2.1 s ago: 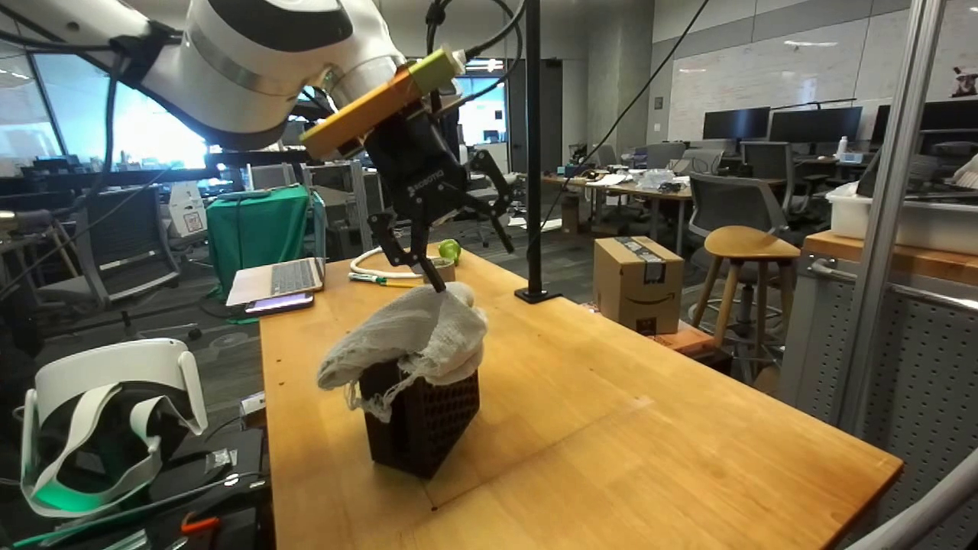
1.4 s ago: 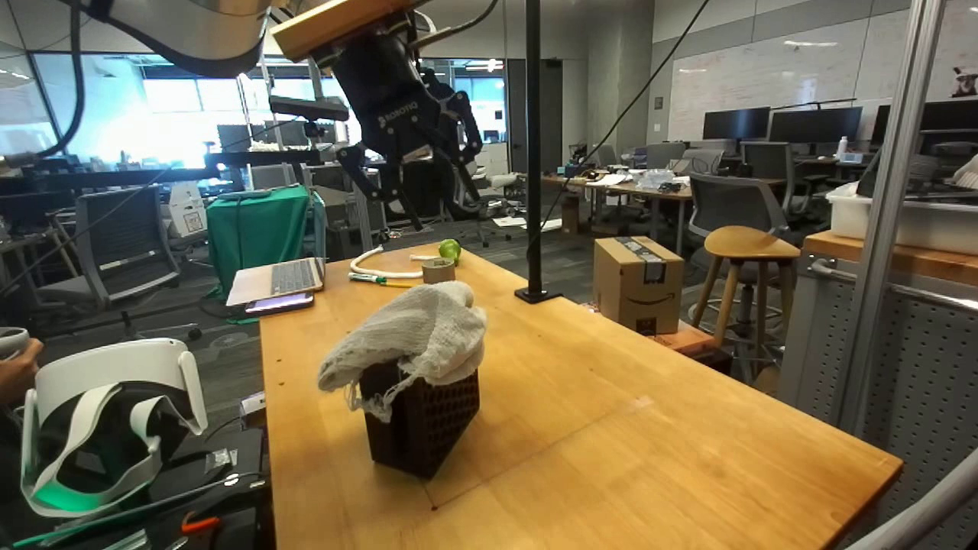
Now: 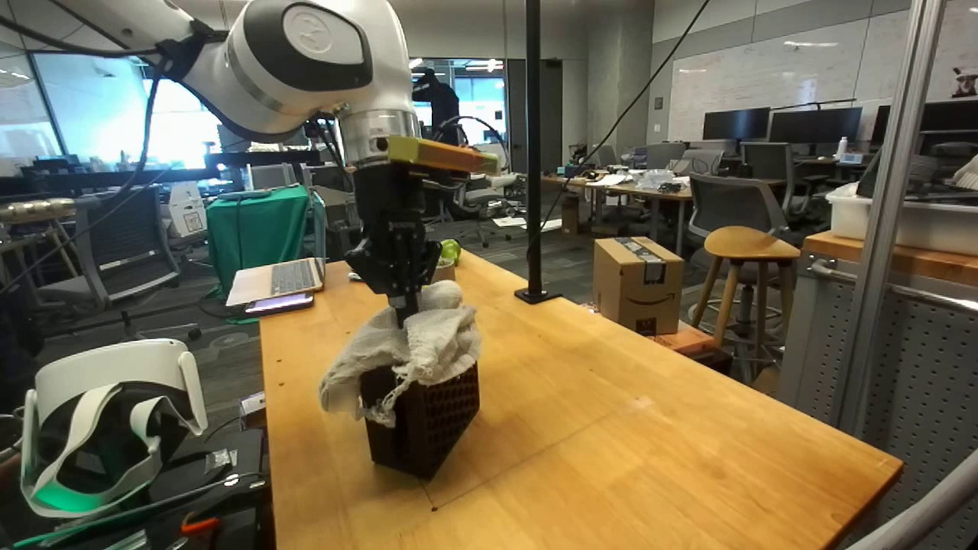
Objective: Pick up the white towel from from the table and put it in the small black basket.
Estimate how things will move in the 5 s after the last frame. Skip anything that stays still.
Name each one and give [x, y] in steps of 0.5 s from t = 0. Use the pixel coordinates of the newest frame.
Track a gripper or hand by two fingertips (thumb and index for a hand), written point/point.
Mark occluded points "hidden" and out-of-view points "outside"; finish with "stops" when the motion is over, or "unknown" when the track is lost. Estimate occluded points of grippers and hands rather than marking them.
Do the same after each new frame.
white towel: [405, 345] [396, 358] [394, 366] [395, 382] [382, 378] [375, 361] [393, 341] [412, 330] [405, 340] [397, 345] [397, 342]
small black basket: [420, 405] [414, 405] [417, 407] [419, 410] [403, 401] [394, 380] [413, 354] [435, 342] [427, 363] [416, 380] [416, 380]
operator's hand: outside outside outside outside outside outside outside outside outside [15, 361]/[24, 384] [25, 344]/[31, 364]
gripper: [412, 328]/[410, 328] [400, 359]/[398, 360] [406, 381]/[404, 382] [409, 422]/[407, 423] [389, 420]/[387, 420] [369, 389]/[367, 389] [398, 367]/[396, 367] [426, 343]/[423, 344] [407, 357]/[404, 357] [399, 334]/[396, 335] [396, 271]/[393, 271]

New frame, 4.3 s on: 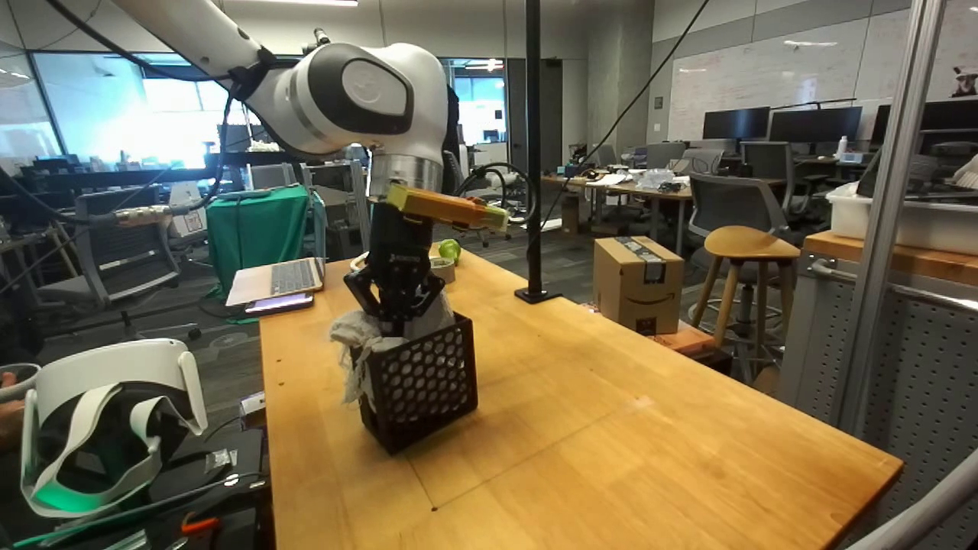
white towel: [396, 347] [397, 342] [397, 342] [397, 342] [398, 342] [399, 343] [401, 345] [402, 348] [403, 356] [401, 370] [394, 375]
operator's hand: [9, 374]/[24, 400] [23, 346]/[28, 366] [27, 349]/[44, 358] [26, 371]/[57, 363] [21, 401]/[26, 414] [18, 406]/[24, 420] outside outside outside outside outside
gripper: [395, 353]/[392, 353] [407, 281]/[404, 281] [343, 279]/[339, 279] [313, 288]/[309, 288] [349, 302]/[346, 303] [376, 316]/[373, 317] [376, 322]/[373, 323] [392, 316]/[389, 317] [422, 350]/[418, 351] [423, 376]/[420, 376] [413, 384]/[410, 384]

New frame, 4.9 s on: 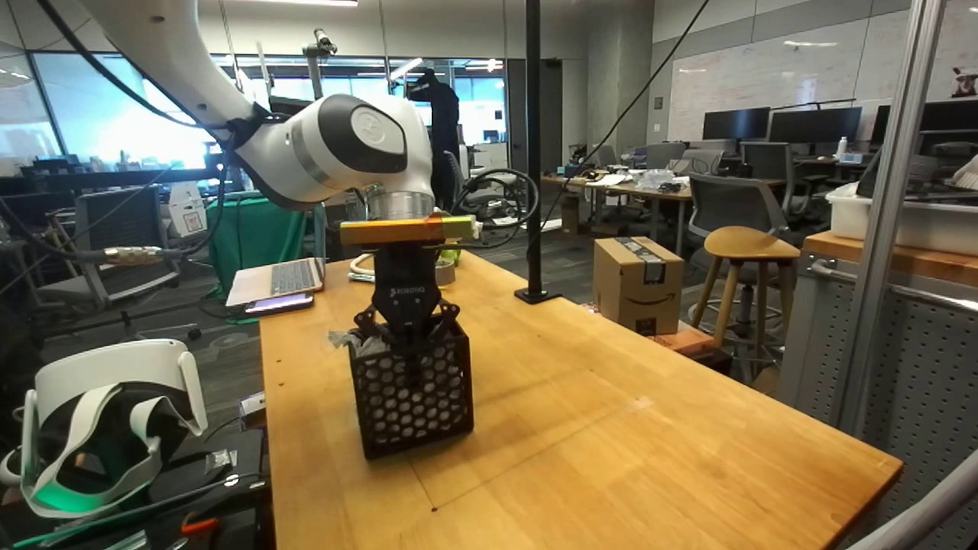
white towel: [400, 380] [376, 361] [365, 351] stops
small black basket: [411, 388] [384, 370] [370, 361] stops
operator's hand: outside outside [32, 371]/[31, 397] [34, 346]/[53, 358] [45, 326]/[79, 325] [55, 325]/[87, 324] outside outside outside outside outside
gripper: [416, 387]/[413, 387] [389, 364]/[386, 364] [372, 334]/[370, 333] [394, 290]/[391, 290] [325, 258]/[323, 258] [258, 274]/[254, 274] [251, 297]/[247, 297] [280, 281]/[277, 282] [301, 293]/[287, 298] [322, 308]/[302, 316] [320, 316]/[318, 317]

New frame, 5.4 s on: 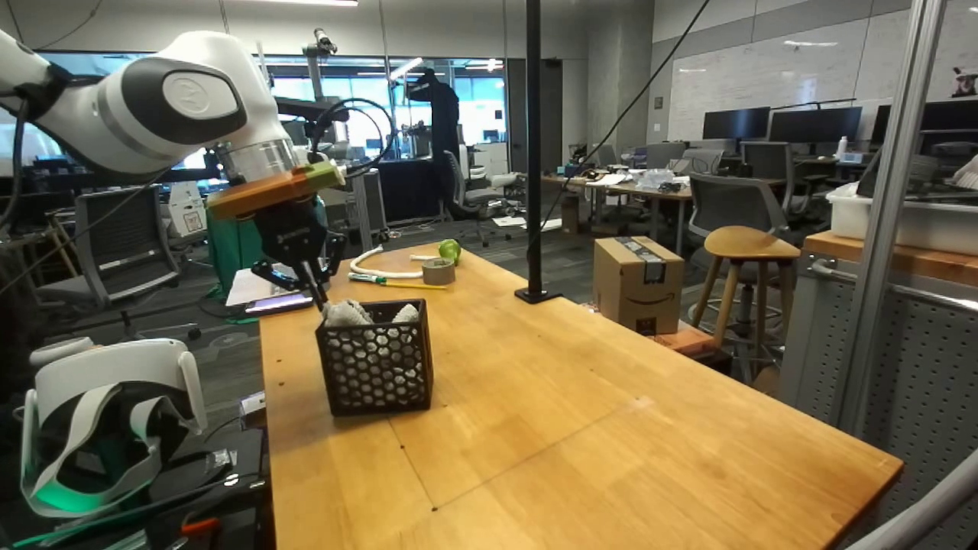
white towel: [373, 347] [373, 344] [374, 346] [374, 348] [375, 350] [377, 353] [387, 354] [398, 353] [409, 354] stops
small black basket: [376, 357] [376, 357] [376, 357] [376, 357] [376, 357] [377, 357] [387, 354] [398, 353] [410, 353] stops
gripper: [328, 308]/[325, 309] [368, 269]/[366, 270] [383, 282]/[380, 284] [375, 300]/[371, 302] [361, 312]/[357, 314] [356, 331]/[353, 332] [368, 338]/[364, 339] [376, 338]/[373, 338] [396, 335]/[392, 335] [408, 335]/[404, 334] [409, 337]/[406, 336]

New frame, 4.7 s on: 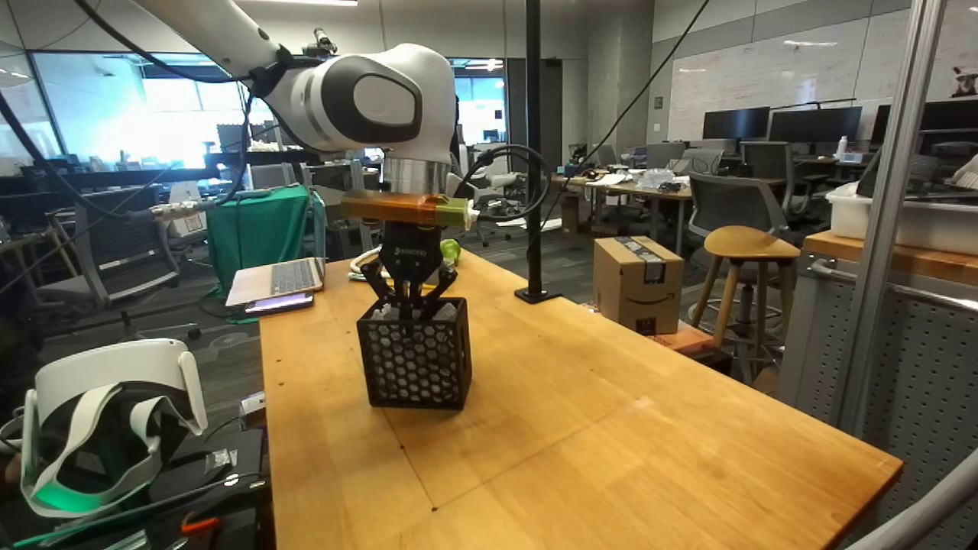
operator's hand: outside outside outside outside outside outside [8, 417]/[22, 426] [14, 385]/[25, 397] [20, 353]/[28, 369] [24, 327]/[31, 347] outside
gripper: [409, 336]/[405, 335] [414, 336]/[410, 336] [420, 357]/[416, 357] [423, 362]/[419, 361] [421, 367]/[418, 366] [421, 366]/[418, 366] [419, 357]/[415, 356] [418, 304]/[414, 304] [417, 236]/[413, 236] [402, 233]/[384, 237] [404, 231]/[375, 237]

